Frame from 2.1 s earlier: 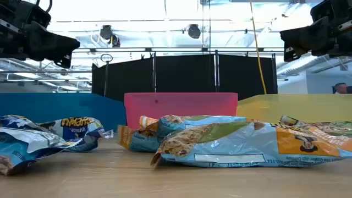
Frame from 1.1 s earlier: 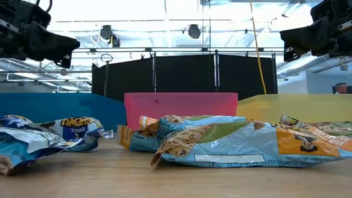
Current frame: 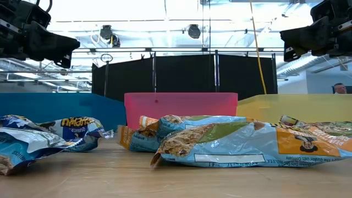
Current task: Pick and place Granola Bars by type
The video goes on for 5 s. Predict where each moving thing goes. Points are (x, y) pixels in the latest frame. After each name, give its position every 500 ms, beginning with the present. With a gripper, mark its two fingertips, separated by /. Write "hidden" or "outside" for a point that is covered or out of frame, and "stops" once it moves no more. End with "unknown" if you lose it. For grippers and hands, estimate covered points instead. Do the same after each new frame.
dark blue Chewy granola bar: (69, 134) (69, 134) (69, 134) (69, 134) (69, 134) (69, 134) (69, 134) (69, 134) (69, 134) (67, 133) (52, 62)
robot's left gripper: (79, 44)/(76, 42) (79, 44)/(76, 42) (79, 44)/(76, 42) (80, 41)/(77, 39) (81, 33)/(78, 30) (99, 42)/(96, 38) (85, 58)/(76, 50) (102, 97)/(62, 73) (95, 148)/(61, 153) (86, 151)/(73, 153) (87, 45)/(78, 40)

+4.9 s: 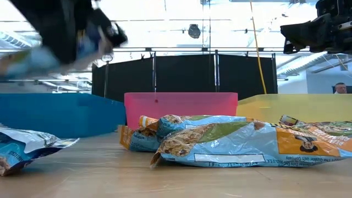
dark blue Chewy granola bar: (51, 57) (58, 82) hidden hidden hidden hidden hidden hidden hidden hidden hidden
robot's left gripper: (81, 64)/(72, 60) (85, 64)/(82, 64) (80, 115)/(77, 115) (104, 81)/(93, 83) outside outside (68, 33)/(68, 33) (71, 42)/(71, 42) (72, 35)/(72, 35) (66, 31)/(66, 31) (66, 31)/(66, 31)
robot's right gripper: (283, 34)/(283, 34) (283, 33)/(283, 33) (283, 33)/(283, 33) (283, 33)/(283, 33) (283, 34)/(283, 34) (283, 29)/(283, 29) (269, 15)/(269, 15) (274, 28)/(274, 28) outside outside outside

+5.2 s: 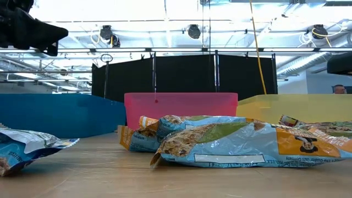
robot's left gripper: (66, 31)/(66, 31) (66, 32)/(66, 31) (65, 31)/(65, 31) (65, 32)/(65, 31) (65, 31)/(65, 31) (65, 31)/(65, 30) (65, 42)/(65, 42) (74, 31)/(74, 31) (110, 0)/outside (125, 26)/(120, 1) (21, 115)/outside
robot's right gripper: outside outside (280, 44)/(278, 44) (288, 105)/(286, 104) (298, 114)/(291, 113) (267, 38)/(263, 40) (262, 27)/(262, 27) (268, 32)/(268, 32) (268, 31)/(268, 31) (269, 27)/(269, 27) (269, 27)/(269, 27)

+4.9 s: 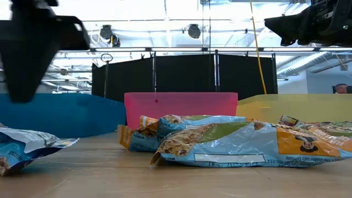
dark blue Chewy granola bar: (24, 149) (24, 149) (26, 84) (28, 19) hidden hidden hidden hidden hidden hidden hidden
robot's left gripper: (28, 102)/outside (22, 164)/outside outside (54, 14)/(46, 9) (80, 58)/(77, 58) (89, 95)/(87, 94) (82, 108)/(77, 108) (80, 108)/(76, 108) (117, 51)/(116, 50) outside (91, 29)/(91, 29)

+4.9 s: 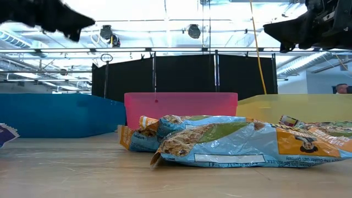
red and blue granola bar: (328, 132) (328, 132) (328, 132) (328, 132) (328, 132) (328, 132) (331, 131) (312, 29) (286, 43) hidden hidden
orange and blue granola bar: (254, 145) (254, 145) (254, 145) (254, 145) (254, 145) (254, 145) (254, 145) (242, 150) stops
robot's left gripper: (94, 20)/(94, 20) (89, 60)/(89, 60) (94, 50)/(94, 49) (94, 53)/(93, 54) (94, 54)/(93, 54) (94, 54)/(93, 54) (94, 55)/(93, 56) stops
robot's right gripper: (268, 33)/(268, 33) (263, 27)/(263, 27) (243, 3)/(243, 3) (283, 62)/(282, 62) outside/(328, 69) outside/(342, 119) outside (341, 27)/(333, 33) (289, 43)/(288, 44) (285, 92)/(284, 92) (292, 109)/(290, 109)

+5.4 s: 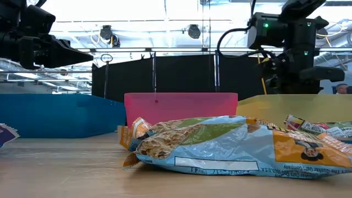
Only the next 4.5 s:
robot's left gripper: (93, 58)/(92, 58) (93, 58)/(92, 58) (93, 59)/(92, 59) (93, 58)/(92, 58) (95, 51)/(95, 51) (112, 6)/(112, 5) (72, 47)/(61, 43) outside outside outside
robot's right gripper: (293, 109)/(289, 109) (302, 71)/(296, 73) outside/(276, 0) (283, 7)/(283, 7) (286, 24)/(286, 24) stops

